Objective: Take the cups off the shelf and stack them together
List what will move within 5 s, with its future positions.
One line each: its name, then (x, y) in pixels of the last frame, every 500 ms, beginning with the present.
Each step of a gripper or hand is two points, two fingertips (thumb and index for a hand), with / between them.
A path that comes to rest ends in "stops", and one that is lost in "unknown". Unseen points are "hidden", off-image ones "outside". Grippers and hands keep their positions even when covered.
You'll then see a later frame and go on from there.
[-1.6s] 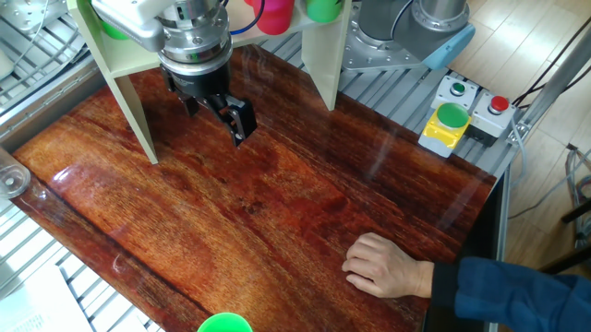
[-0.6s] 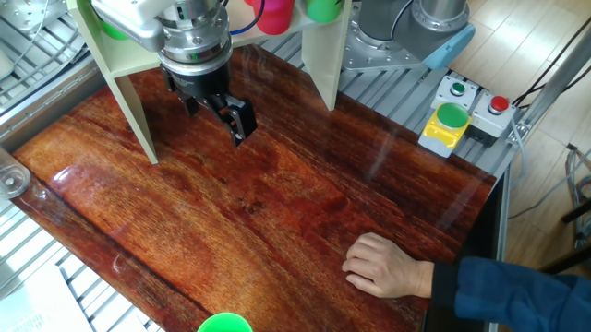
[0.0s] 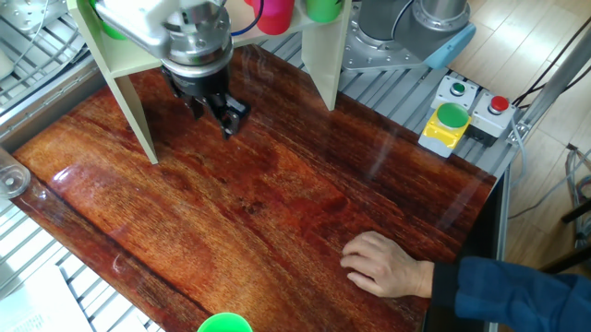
gripper: (216, 126)/(215, 126) (211, 120)/(210, 119) (207, 93)/(207, 93) (212, 77)/(212, 76) (222, 70)/(222, 69) (235, 85)/(234, 85) (245, 84)/(244, 84) (240, 47)/(239, 47) (233, 37)/(232, 36) (250, 52)/(249, 52) (251, 54)/(250, 54)

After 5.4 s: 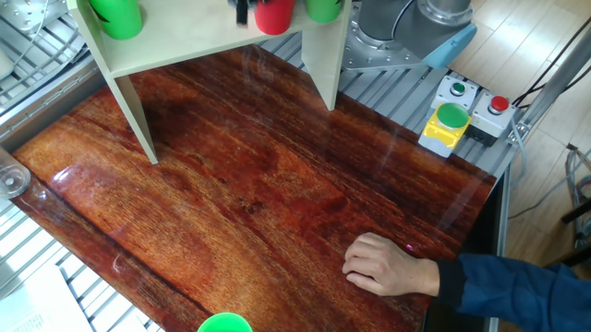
gripper: (246, 19)/(245, 19) outside outside outside outside outside outside outside outside outside outside

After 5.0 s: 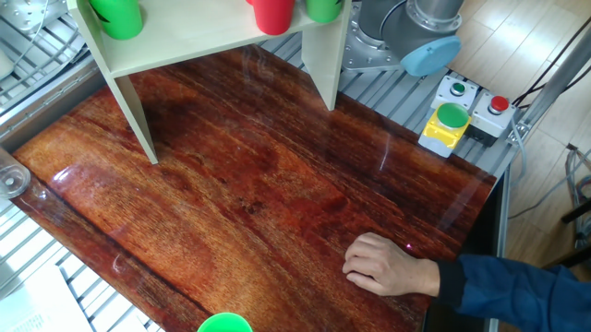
red cup: (256, 1) (256, 1) (252, 1) (248, 0) (247, 1) (241, 8) (244, 34) (268, 80) (280, 87) (282, 96) (279, 131)
red cup with nested blue cup: (273, 14) (273, 14) (273, 14) (269, 14) (271, 14) (279, 24) (300, 45) (322, 88) (329, 92) (331, 102) (324, 134)
gripper: outside outside outside outside outside outside (277, 29)/(276, 29) (303, 81)/(302, 81) (310, 80)/(309, 80) (311, 85)/(310, 85) (306, 123)/(305, 123)

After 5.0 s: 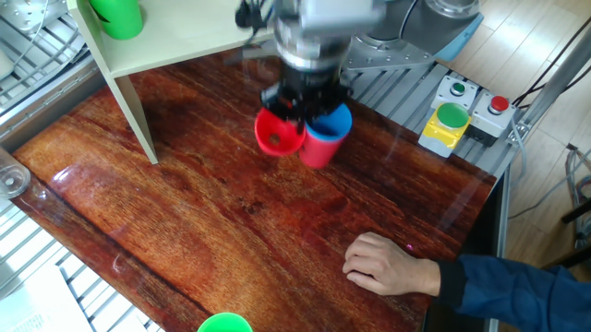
red cup: (279, 131) (289, 159) (293, 166) (297, 164) (296, 165) (307, 176) (312, 182) (312, 185) (309, 189) stops
red cup with nested blue cup: (324, 134) (330, 159) (333, 166) (336, 164) (336, 163) (347, 175) (352, 179) (351, 180) (348, 181) stops
human hand: (348, 276)/(344, 270) (348, 276)/(344, 270) (348, 276)/(344, 270) (348, 276)/(344, 270) (354, 269)/(349, 263) (333, 290)/(320, 253) (303, 224)/(306, 193) (308, 216)/(307, 195) (311, 221)/(306, 196) (316, 237)/(309, 213) (339, 278)/(333, 269)
gripper: (306, 123)/(305, 123) (313, 153)/(313, 153) (316, 163)/(315, 163) (320, 159)/(319, 159) (321, 160)/(321, 160) (331, 170)/(330, 171) (336, 176)/(335, 176) (337, 176)/(336, 177) (339, 174)/(330, 176) (344, 173)/(326, 179) (346, 168)/(325, 175)

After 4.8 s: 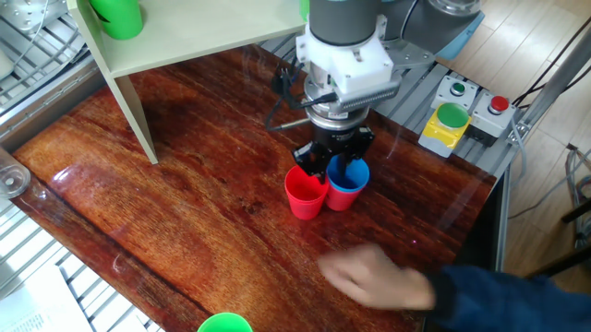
human hand: (326, 274)/(320, 262) (358, 284)/(352, 280) (375, 264)/(370, 260) (388, 237)/(385, 231) (395, 233)/(392, 228) (394, 241)/(391, 237) stops
gripper: (345, 172)/(325, 179) (348, 156)/(327, 163) (357, 121)/(335, 126) (359, 76)/(338, 77) (348, 51)/(346, 51) (343, 62)/(342, 62) (342, 71)/(340, 70) (361, 29)/(335, 20) outside outside outside

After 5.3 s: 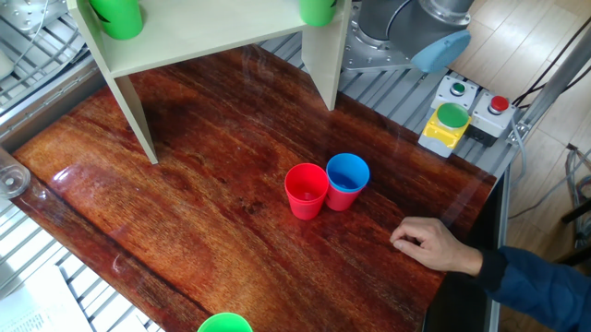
green cup: (318, 11) (318, 11) (318, 11) (318, 11) (318, 11) (318, 11) (318, 11) (319, 11) (321, 11) (321, 9) (331, 12)
human hand: (395, 243)/(392, 241) (395, 243)/(392, 241) (395, 244)/(392, 241) (395, 244)/(392, 241) (395, 244)/(392, 242) (395, 244)/(392, 242) (395, 244)/(392, 242) (395, 244)/(392, 242) (395, 244)/(392, 242) (395, 244)/(392, 242) (410, 243)/(405, 237)

